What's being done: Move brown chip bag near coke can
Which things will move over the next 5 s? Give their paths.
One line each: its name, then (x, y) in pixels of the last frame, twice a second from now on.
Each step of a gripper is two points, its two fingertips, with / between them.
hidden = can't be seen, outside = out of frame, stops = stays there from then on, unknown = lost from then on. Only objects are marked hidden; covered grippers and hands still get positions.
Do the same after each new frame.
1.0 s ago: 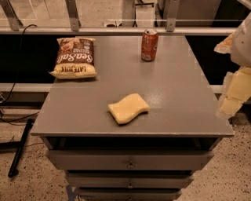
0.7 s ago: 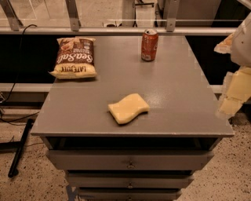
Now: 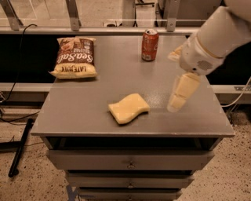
brown chip bag: (75, 58) (75, 58) (75, 58) (75, 58) (75, 58) (75, 58) (75, 58) (75, 58) (73, 58) (79, 52) (89, 47)
robot gripper with yellow fingers: (172, 109)/(169, 57) (139, 95)/(138, 48) (126, 89)/(126, 42) (113, 85)/(118, 40) (96, 81)/(106, 41) (82, 79)/(95, 43) (76, 77)/(90, 46) (71, 75)/(85, 49) (68, 75)/(81, 55) (76, 66)/(82, 57) (87, 53)/(91, 47)

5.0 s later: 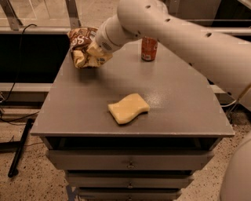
brown chip bag: (89, 47) (98, 47) (114, 37) (135, 23) (162, 11) (179, 13) (183, 23) (181, 35) (177, 47) (175, 51) (172, 55)
robot gripper with yellow fingers: (87, 53)/(91, 47) (98, 49)/(100, 43) (114, 39)/(116, 33) (134, 24)/(136, 18) (160, 9)/(161, 4) (177, 11)/(177, 6) (181, 21)/(181, 15) (178, 34)/(178, 28) (174, 46)/(174, 40) (170, 53)/(172, 42) (166, 60)/(169, 44)

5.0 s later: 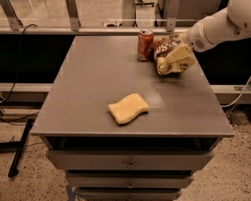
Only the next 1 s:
robot gripper with yellow fingers: (166, 60)/(169, 44) (175, 62)/(185, 37) (184, 64)/(200, 30)

